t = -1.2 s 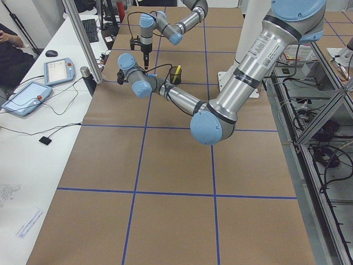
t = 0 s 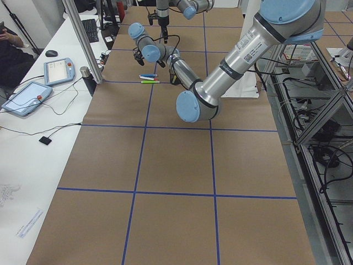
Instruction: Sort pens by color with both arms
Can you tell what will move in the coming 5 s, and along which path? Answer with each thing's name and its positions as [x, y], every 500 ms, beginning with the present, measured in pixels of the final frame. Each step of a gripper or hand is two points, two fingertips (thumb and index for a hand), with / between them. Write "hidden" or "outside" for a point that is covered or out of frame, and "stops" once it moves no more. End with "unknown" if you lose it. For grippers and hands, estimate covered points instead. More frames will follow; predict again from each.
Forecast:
robot's left gripper: [166, 67]/[162, 61] [174, 67]/[170, 62] [174, 66]/[169, 61] [177, 69]/[172, 63] [179, 69]/[175, 64] [180, 69]/[176, 64] [181, 69]/[178, 65] [181, 68]/[179, 65] [181, 68]/[180, 66] [181, 68]/[180, 67] [183, 62]/[182, 61]

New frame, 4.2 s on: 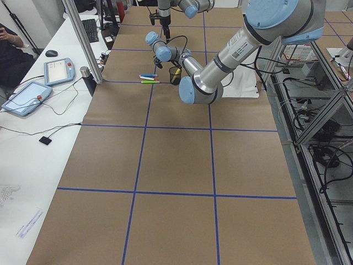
yellow marker pen: [176, 74] [176, 70] [176, 65] [171, 60] [161, 56] [154, 67] [147, 77] [145, 84] [148, 86] stops
human hand: [3, 29]/[8, 34] [4, 29]/[9, 34] [5, 28]/[10, 34] [5, 28]/[10, 34] [6, 28]/[11, 34] [6, 28]/[11, 34] [6, 28]/[11, 34] [6, 28]/[11, 34] [6, 28]/[11, 34] [6, 28]/[11, 34] [13, 30]/[17, 35]
robot's left gripper: [181, 68]/[180, 67] [182, 66]/[181, 65] [182, 59]/[181, 57] [179, 50]/[178, 48] [162, 51]/[162, 49] [149, 65]/[149, 63] [146, 80]/[146, 78] [153, 84]/[153, 82] [154, 84]/[155, 80] [144, 83]/[148, 73] [124, 100]/[130, 89]
robot's right gripper: [168, 43]/[166, 36] [168, 43]/[166, 36] [168, 43]/[166, 36] [168, 42]/[166, 35] [168, 42]/[166, 35] [168, 40]/[165, 33] [167, 39]/[165, 33] [167, 39]/[165, 32] [166, 38]/[165, 31] [160, 32]/[158, 25] [147, 18]/[146, 13]

